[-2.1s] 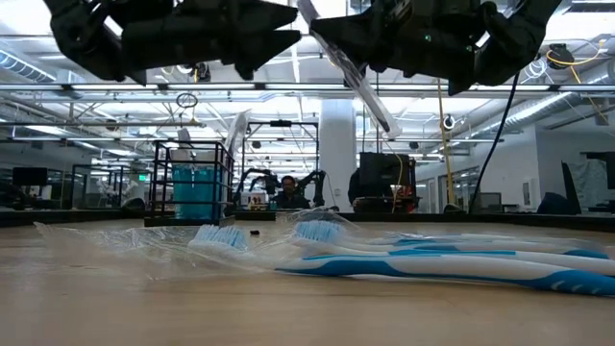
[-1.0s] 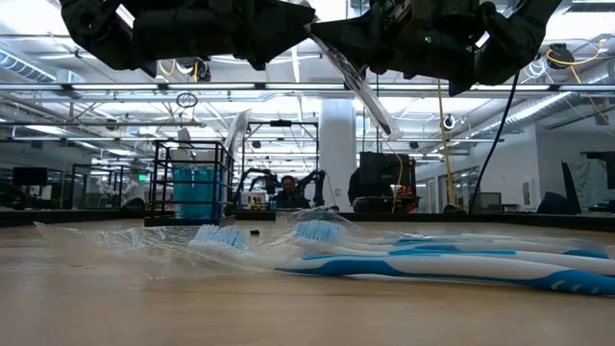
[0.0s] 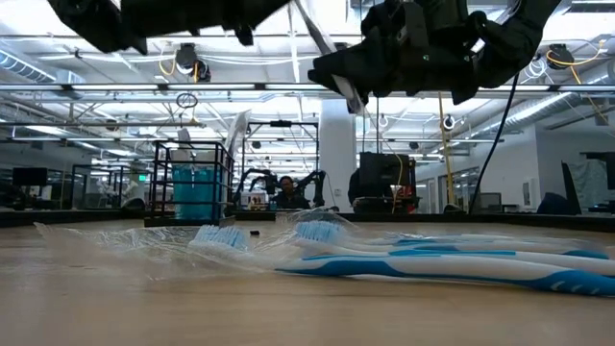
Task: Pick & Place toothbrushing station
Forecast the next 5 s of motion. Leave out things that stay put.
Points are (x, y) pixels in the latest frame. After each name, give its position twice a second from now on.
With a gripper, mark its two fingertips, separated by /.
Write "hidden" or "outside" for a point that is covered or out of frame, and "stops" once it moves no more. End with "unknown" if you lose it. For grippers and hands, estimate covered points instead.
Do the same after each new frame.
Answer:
wrapped white and purple toothbrush: (322, 43) (256, 60) (225, 84) (213, 105) (217, 135) (220, 153) (220, 157) (221, 162) stops
robot's left gripper: outside (251, 18)/(251, 17) (216, 33)/(217, 32) (213, 48)/(214, 47) (223, 81)/(225, 80) (231, 108)/(232, 108) (230, 112)/(234, 111) (226, 114)/(236, 111) (227, 109)/(241, 105) (220, 70)/(231, 62) (183, 48)/(188, 34)
robot's right gripper: (316, 63)/(312, 72) (320, 81)/(315, 102) (332, 93)/(327, 112) (357, 82)/(350, 102) (357, 79)/(349, 99) (356, 78)/(349, 97) (356, 78)/(349, 98) (356, 78)/(349, 98) (356, 78)/(349, 98) (360, 87)/(353, 107) (366, 84)/(358, 111)

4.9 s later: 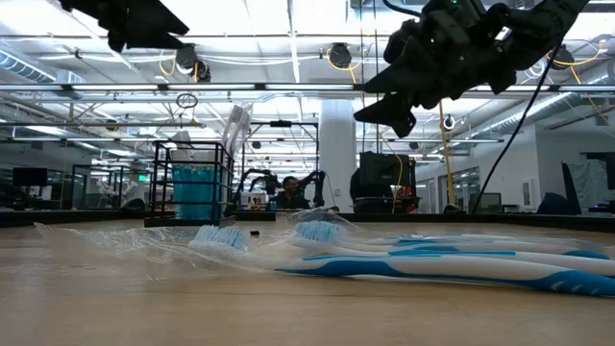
blue and white toothbrush: (444, 240) (444, 240) (444, 240) (444, 240) (428, 237) (404, 172) (327, 60) (326, 40) (325, 28) stops
robot's left gripper: (184, 45)/(190, 32) (183, 70)/(190, 58) (185, 68)/(196, 59) (189, 65)/(198, 52) (191, 63)/(199, 49) (193, 59)/(200, 44) (197, 65)/(204, 48) (259, 22)/outside (311, 1)/outside outside outside
robot's right gripper: (365, 87)/(358, 113) (371, 118)/(363, 126) (456, 207)/(434, 205) (473, 254)/(456, 247) (473, 259)/(472, 258) (425, 180)/(424, 180) (343, 75)/(343, 75) (334, 50)/(334, 51) stops

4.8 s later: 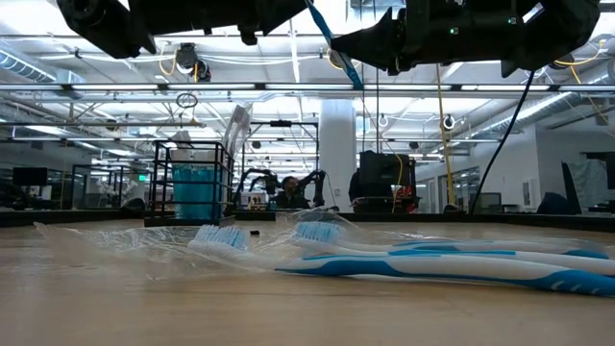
blue and white toothbrush: (325, 29) (325, 29) (320, 35) (247, 31) (198, 51) (176, 85) (171, 108) (170, 127) (169, 147) (173, 147) (178, 142)
robot's left gripper: outside outside outside (256, 3)/(256, 2) (195, 27)/(196, 26) (188, 57)/(189, 56) (193, 70)/(194, 69) (189, 104)/(190, 103) (186, 116)/(187, 116) (188, 117)/(191, 114) (195, 100)/(200, 95)
robot's right gripper: (334, 46)/(334, 47) (334, 46)/(334, 47) (334, 53)/(335, 56) (340, 86)/(345, 89) stops

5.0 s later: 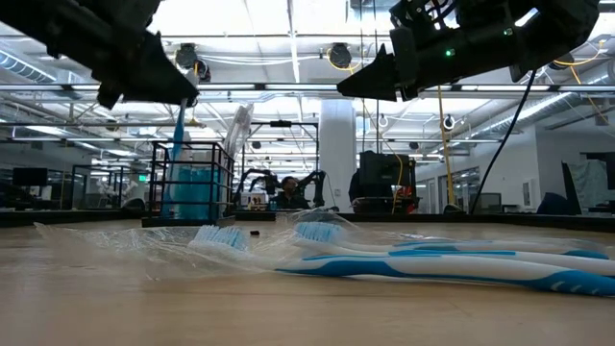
blue and white toothbrush: (178, 142) (186, 150) (186, 150) (186, 150) (185, 150) (177, 151) (177, 153) (180, 154) stops
robot's left gripper: (195, 100)/(200, 95) (191, 93)/(199, 79) (208, 40)/(211, 11) (262, 71)/(273, 48) (238, 95)/(248, 89) (208, 100)/(214, 100) (179, 72)/(181, 71) (137, 14)/(139, 10) (108, 73)/(95, 43) outside outside
robot's right gripper: (341, 88)/(345, 91) (341, 81)/(345, 85) (341, 80)/(344, 84) (341, 79)/(344, 84) (340, 79)/(344, 83) (340, 78)/(344, 83) (340, 79)/(344, 83) (347, 42)/(350, 47) (377, 66)/(368, 85) (401, 211)/(390, 203) (436, 257)/(429, 247)

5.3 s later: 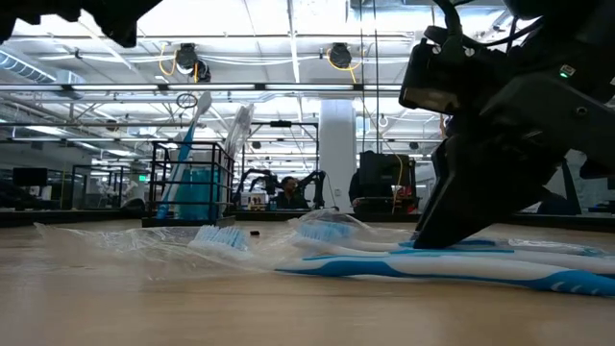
wrapped blue and white toothbrush: (450, 243) (407, 185) (376, 137) (352, 97) (346, 56) (347, 48) stops
robot's left gripper: outside outside (221, 29)/(213, 6) (226, 58)/(223, 34) (234, 78)/(234, 52) (296, 53)/(296, 31) (324, 21)/outside (346, 31)/(353, 7) (350, 25)/(358, 1) (352, 12)/outside (353, 9)/outside
robot's right gripper: (458, 278)/(453, 270) (422, 235)/(421, 233) (343, 108)/(343, 108) (343, 85)/(343, 85) (347, 42)/(347, 42) (349, 34)/(349, 34) (348, 37)/(348, 37) (350, 28)/(350, 28) (349, 32)/(349, 32) stops

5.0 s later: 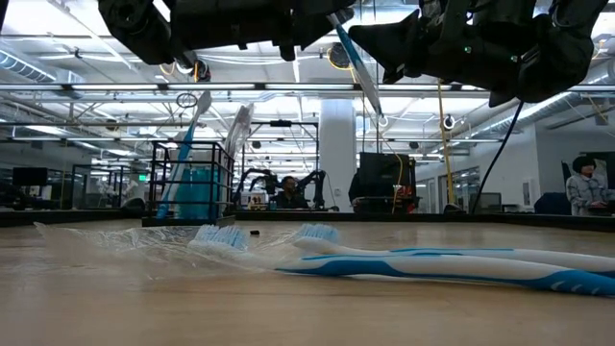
wrapped blue and white toothbrush: (349, 47) (349, 47) (353, 48) (332, 46) (255, 41) (185, 52) (170, 79) (172, 104) (175, 128) (172, 138) (172, 144)
robot's left gripper: (353, 9)/outside (354, 6)/outside (354, 5)/outside (340, 9)/(340, 8) outside (201, 14)/(201, 13) (187, 45)/(187, 44) (196, 80)/(196, 80) (196, 99)/(198, 97) (191, 111)/(191, 111) (193, 123)/(194, 122)
robot's right gripper: (349, 34)/(349, 34) (349, 34)/(349, 34) (349, 34)/(349, 34) (348, 42)/(348, 43) (360, 49)/(358, 61) (360, 56)/(358, 68) stops

